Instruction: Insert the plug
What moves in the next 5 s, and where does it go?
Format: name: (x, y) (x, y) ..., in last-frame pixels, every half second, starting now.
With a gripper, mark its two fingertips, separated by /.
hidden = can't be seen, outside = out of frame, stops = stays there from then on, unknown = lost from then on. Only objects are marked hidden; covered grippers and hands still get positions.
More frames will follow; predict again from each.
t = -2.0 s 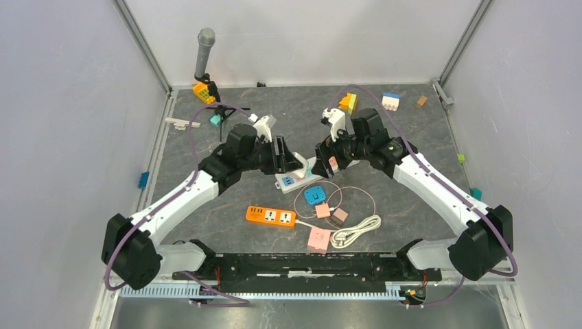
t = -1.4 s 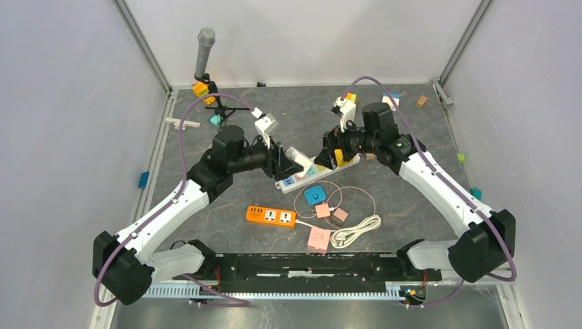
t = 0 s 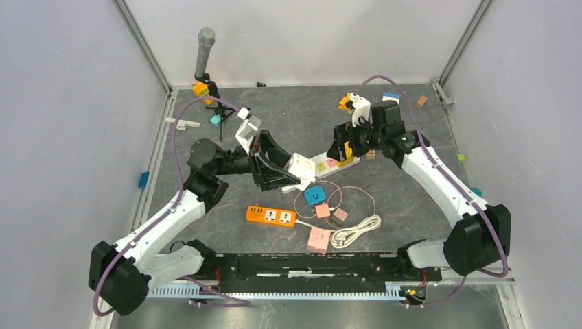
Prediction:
white power strip with coloured sockets: (317, 172) (317, 172) (317, 172) (313, 172) (291, 172) (283, 172) stops
white cube plug adapter: (301, 170) (299, 154) (287, 167) (270, 172) (266, 170) (272, 169) (279, 168) stops
yellow cube plug adapter: (343, 156) (343, 156) (343, 156) (339, 159) (316, 166) (309, 168) stops
short bundled white cord: hidden hidden (376, 144) (372, 149) (352, 169) (344, 175) stops
robot's left gripper: (302, 164)/(300, 178) (296, 152)/(302, 157) (282, 170)/(295, 168) (262, 171)/(278, 170) (256, 168)/(273, 166) (265, 171)/(282, 168) (273, 166)/(289, 164) stops
robot's right gripper: (328, 153)/(348, 145) (338, 154)/(359, 150) (334, 153)/(353, 151) (329, 159)/(347, 159) (303, 173)/(318, 174) (313, 164)/(329, 165) (320, 168)/(337, 169) (323, 168)/(340, 168) stops

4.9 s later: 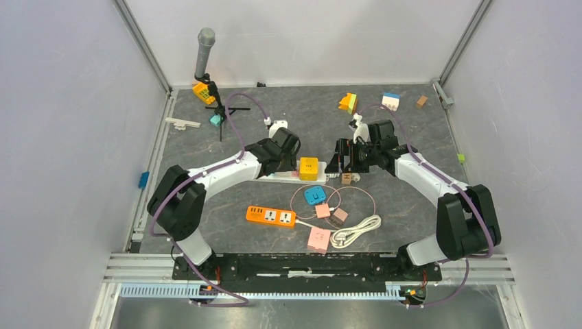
white power strip with coloured sockets: (283, 172) (283, 172) (283, 173) (283, 174) (282, 175) (282, 176) (281, 176) (283, 176) (298, 174) (304, 173) (304, 173)
white cube plug adapter: (284, 168) (284, 169) hidden hidden hidden hidden (282, 172) (284, 171) (299, 168) (306, 167) (306, 167)
yellow cube plug adapter: (309, 168) (309, 168) (309, 170) (309, 170) (309, 171) (308, 172) (308, 171) (309, 170) (325, 168) (332, 166) (332, 166)
short bundled white cord: (344, 175) (344, 175) (344, 175) (344, 175) (343, 175) (343, 175) (342, 175) (344, 175) (358, 170) (365, 168) (365, 168)
robot's left gripper: (275, 166)/(292, 165) (276, 165)/(292, 164) (276, 171)/(292, 170) (276, 174)/(292, 173) (276, 174)/(292, 174) (260, 178)/(286, 179) (229, 175)/(251, 163) (237, 188)/(253, 176) (260, 184)/(274, 174) (252, 181)/(271, 172) (271, 212)/(295, 212)

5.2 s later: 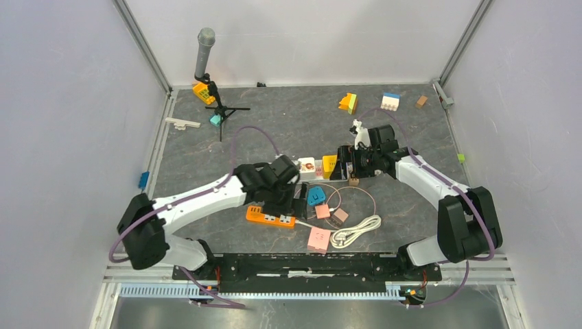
large pink cube plug adapter: (318, 240) (318, 240) (318, 239) (321, 220) (324, 172) (317, 170) (313, 165) (305, 161) (294, 157) stops
robot's left gripper: (281, 215)/(306, 218) (306, 224)/(332, 234) (305, 235)/(327, 247) (313, 221)/(331, 232) (308, 166)/(323, 180) (309, 161)/(320, 180) (306, 158)/(317, 178) (292, 152)/(309, 160) (289, 162)/(304, 154) (297, 163)/(309, 151) (296, 166)/(307, 156)
robot's right gripper: (331, 177)/(350, 175) (335, 175)/(354, 176) (337, 173)/(356, 174) (338, 172)/(357, 172) (337, 154)/(356, 152) (337, 159)/(356, 156) (331, 157)/(348, 153) (330, 147)/(345, 139) (314, 158)/(328, 144) (307, 163)/(317, 144) (300, 167)/(305, 146)

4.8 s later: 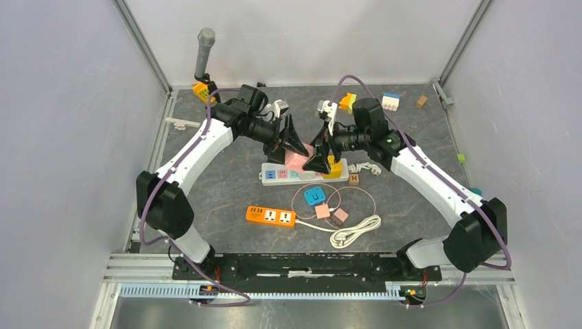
large pink cube plug adapter: (298, 158) (295, 159) (288, 156) (282, 153) hidden hidden hidden (300, 135) (304, 136) stops
robot's left gripper: (296, 164)/(308, 155) (294, 165)/(306, 156) (293, 159)/(305, 150) (272, 148)/(284, 157) (281, 146)/(291, 164) (280, 144)/(290, 163) (271, 136)/(290, 159) (265, 132)/(286, 153) (285, 128)/(300, 156) (301, 125)/(313, 155) (305, 128)/(313, 151)
robot's right gripper: (303, 167)/(309, 146) (298, 163)/(301, 149) (296, 161)/(302, 143) (303, 136)/(311, 124) (279, 154)/(287, 151) (277, 158)/(284, 157) (282, 154)/(288, 155) (300, 136)/(297, 139) (304, 137)/(298, 140) (304, 139)/(298, 143) (305, 141)/(299, 145)

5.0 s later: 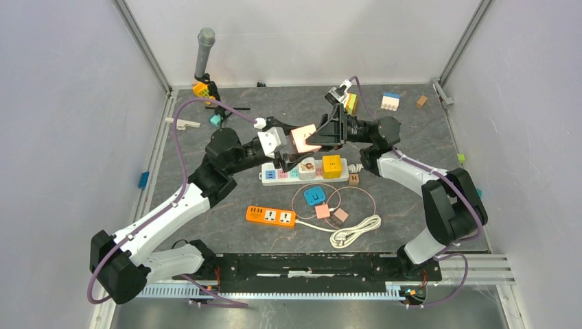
large pink cube plug adapter: (306, 139) (288, 149) (275, 165) (271, 177) (272, 184) (278, 173) (278, 165) (278, 168) stops
robot's left gripper: (305, 128)/(313, 151) (290, 138)/(302, 155) (262, 165)/(279, 170) (262, 175)/(281, 178) (265, 183)/(283, 186) (270, 170)/(288, 172) (268, 165)/(286, 163) (272, 168)/(290, 164) stops
robot's right gripper: (305, 141)/(299, 145) (302, 139)/(303, 142) (312, 146)/(322, 148) (314, 153)/(326, 152) (318, 157)/(331, 156) (321, 162)/(336, 159) (322, 164)/(338, 161) (320, 168)/(334, 165) (320, 172)/(333, 169) stops

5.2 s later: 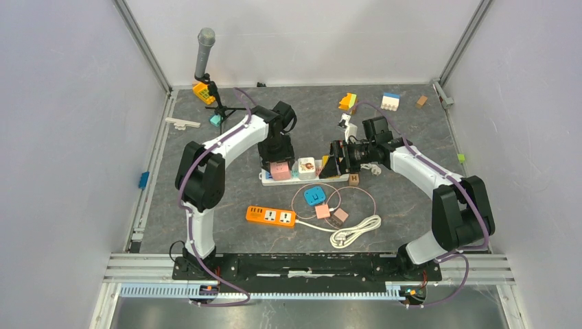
white power strip with coloured sockets: (304, 173) (304, 173) (304, 173) (304, 173) (304, 173) (304, 173) (304, 173) (304, 173) (302, 171) (292, 169) (283, 168)
white cube plug adapter: (306, 167) (306, 167) (306, 167) (306, 167) (306, 167) (306, 167) (306, 167) (306, 167) (305, 166) (298, 161) (289, 156)
yellow cube plug adapter: (332, 166) (332, 166) (332, 166) (332, 166) (332, 166) (332, 166) (332, 166) (332, 166) (329, 163) (317, 151) (303, 140)
robot's left gripper: (272, 173)/(290, 169) (273, 174)/(291, 171) (274, 176)/(291, 174) (274, 176)/(291, 174) (274, 177)/(291, 175) (269, 178)/(292, 176) (263, 164)/(288, 158) (268, 152)/(292, 145) (273, 157)/(295, 150) (268, 169)/(289, 162) (257, 171)/(279, 163)
robot's right gripper: (320, 176)/(333, 173) (320, 176)/(333, 173) (320, 176)/(333, 173) (320, 176)/(333, 173) (321, 176)/(334, 173) (321, 177)/(334, 174) (321, 177)/(335, 174) (322, 182)/(336, 179) (320, 185)/(335, 184) (309, 172)/(324, 172) (297, 163)/(313, 159)

